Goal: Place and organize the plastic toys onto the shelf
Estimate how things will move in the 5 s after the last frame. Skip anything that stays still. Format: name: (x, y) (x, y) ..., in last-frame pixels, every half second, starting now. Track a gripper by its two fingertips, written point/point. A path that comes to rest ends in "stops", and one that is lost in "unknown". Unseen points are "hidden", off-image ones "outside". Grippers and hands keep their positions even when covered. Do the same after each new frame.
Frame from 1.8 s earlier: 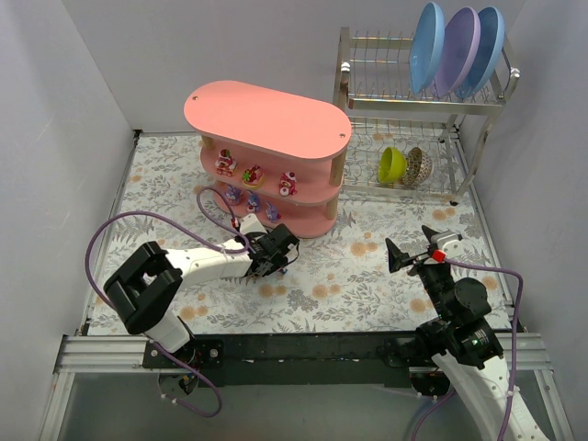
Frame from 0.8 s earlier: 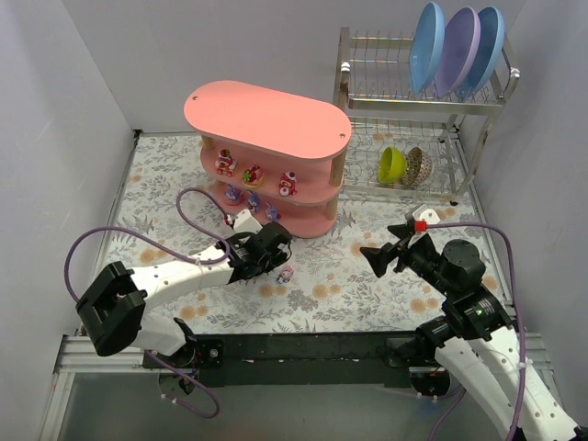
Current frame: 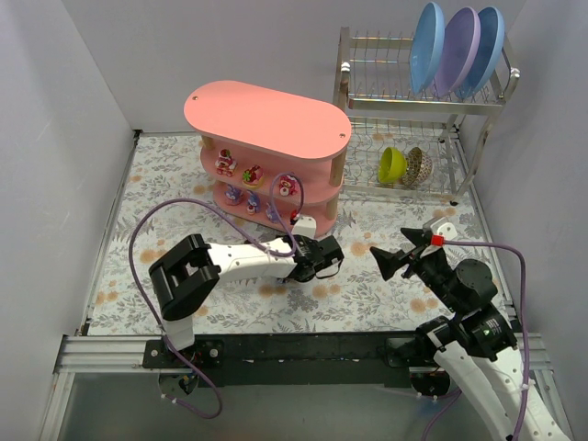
robot's left gripper: (277, 265)/(297, 267) (281, 267)/(295, 273) (280, 268)/(293, 273) (281, 269)/(291, 273) (277, 269)/(288, 271) (281, 255)/(293, 256) (295, 219)/(308, 219) (305, 154)/(319, 155) (301, 116)/(314, 117) (303, 116)/(315, 116) (308, 121)/(320, 122)
robot's right gripper: (371, 246)/(400, 228) (375, 244)/(406, 228) (379, 242)/(410, 227) stops

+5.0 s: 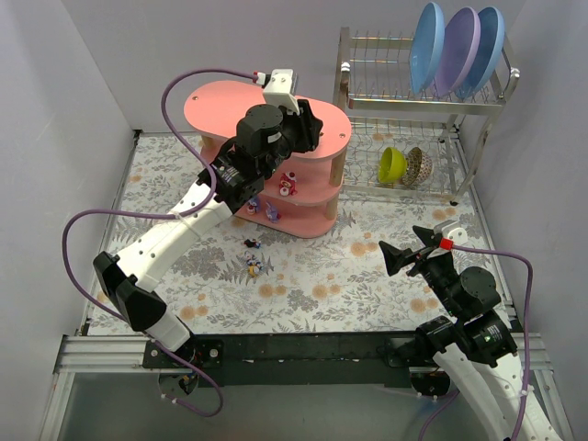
robot's left gripper: (308, 121)/(320, 121) (309, 121)/(321, 122) (307, 123)/(324, 125) (298, 124)/(329, 127) (247, 153)/(285, 152) (231, 234)/(266, 226) (232, 260)/(264, 249) (234, 263)/(266, 251) (237, 267)/(265, 255) (241, 274)/(259, 263) (251, 268)/(259, 265)

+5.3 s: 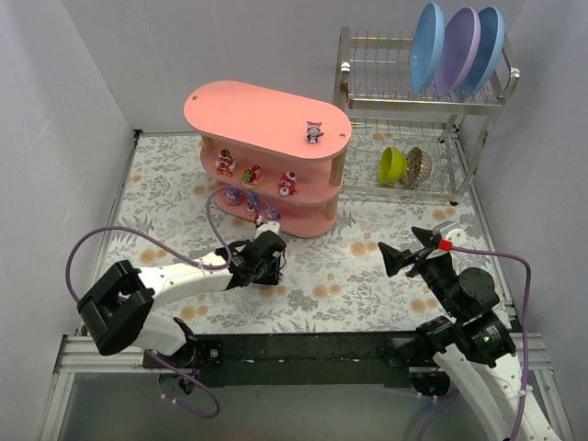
robot's left gripper: (268, 275)/(277, 276) (282, 277)/(293, 283) (270, 271)/(301, 274) (261, 292)/(291, 283) (266, 286)/(292, 278) (274, 278)/(298, 267) (266, 276)/(289, 262) (254, 269)/(276, 250) (244, 272)/(269, 252) (248, 276)/(273, 258) (248, 271)/(275, 259)
robot's right gripper: (380, 241)/(411, 227) (379, 241)/(411, 227) (380, 242)/(411, 227) (380, 242)/(412, 227) (380, 242)/(411, 226) (379, 242)/(411, 226) (376, 244)/(407, 227) (352, 258)/(374, 239) (336, 272)/(353, 255) (318, 278)/(331, 261) (300, 291)/(308, 272)

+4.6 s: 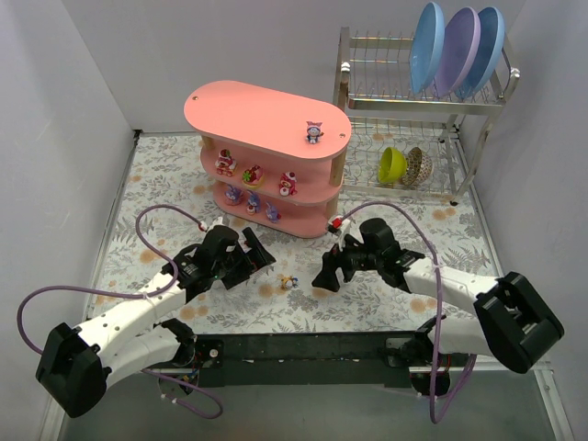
cat figurine with yellow hat: (289, 282) (289, 282) (289, 282) (289, 284) (296, 283) (301, 268) (307, 265) (310, 266) hidden (309, 267) (298, 261)
robot's left gripper: (248, 275)/(274, 259) (249, 269)/(276, 258) (251, 272)/(278, 263) (254, 277)/(280, 266) (257, 278)/(281, 264) (268, 276)/(290, 260) (275, 277)/(297, 260) (288, 273)/(310, 257) (296, 271)/(316, 258) (303, 267)/(310, 262) (292, 258)/(300, 252)
robot's right gripper: (312, 282)/(324, 264) (296, 292)/(304, 273) (288, 287)/(293, 270) (291, 287)/(293, 281) (297, 288)/(301, 282) (301, 272)/(306, 268) (307, 269)/(312, 265) (309, 271)/(314, 267) (308, 272)/(313, 268) (307, 274)/(312, 269) (301, 276)/(320, 260)

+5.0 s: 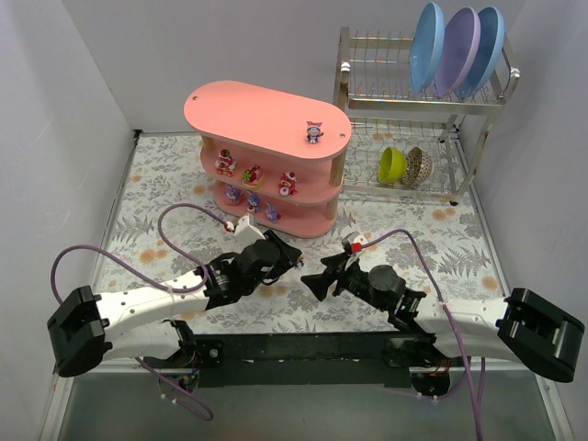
cat figurine with yellow hat: (297, 261) (291, 190) hidden hidden hidden hidden hidden (286, 128) stops
robot's left gripper: (290, 256)/(299, 251) (280, 181)/(292, 178) (276, 122)/(291, 122) (275, 118)/(289, 120) (280, 118)/(293, 120) (281, 118)/(295, 121) (272, 115)/(298, 120) (224, 157)/(259, 155) (216, 255)/(243, 241) (229, 258)/(252, 242) (233, 260)/(250, 248)
robot's right gripper: (301, 276)/(321, 259) (313, 276)/(336, 260) (316, 277)/(339, 261) (316, 277)/(339, 260) (317, 277)/(340, 261) (317, 278)/(340, 262) (316, 279)/(339, 263) stops

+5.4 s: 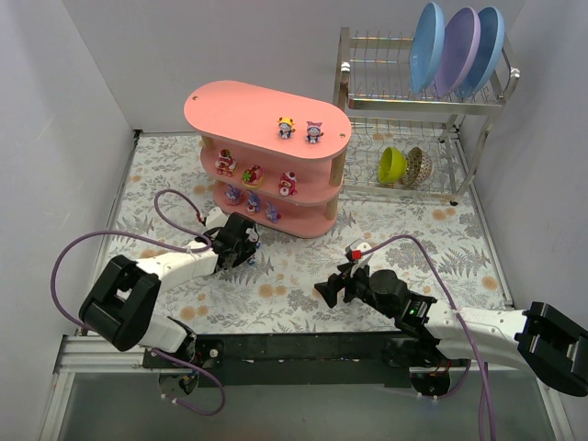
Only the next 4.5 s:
blue and white figurine: (250, 259) (259, 258) (283, 267) (295, 267) (302, 265) hidden hidden hidden hidden hidden
robot's left gripper: (242, 255)/(249, 249) (247, 255)/(254, 250) (281, 255)/(287, 253) (298, 257)/(304, 256) (294, 254)/(309, 253) (293, 255)/(319, 246) (300, 262)/(322, 253) (306, 259)/(319, 254) (286, 227)/(301, 224) (250, 138)/(268, 136)
robot's right gripper: (315, 284)/(337, 266) (310, 290)/(330, 271) (291, 280)/(307, 262) (289, 274)/(301, 260) (294, 268)/(299, 262) (303, 267)/(309, 261) (305, 268)/(311, 262) (305, 268)/(311, 262) (302, 277)/(323, 257) (303, 278)/(324, 258)

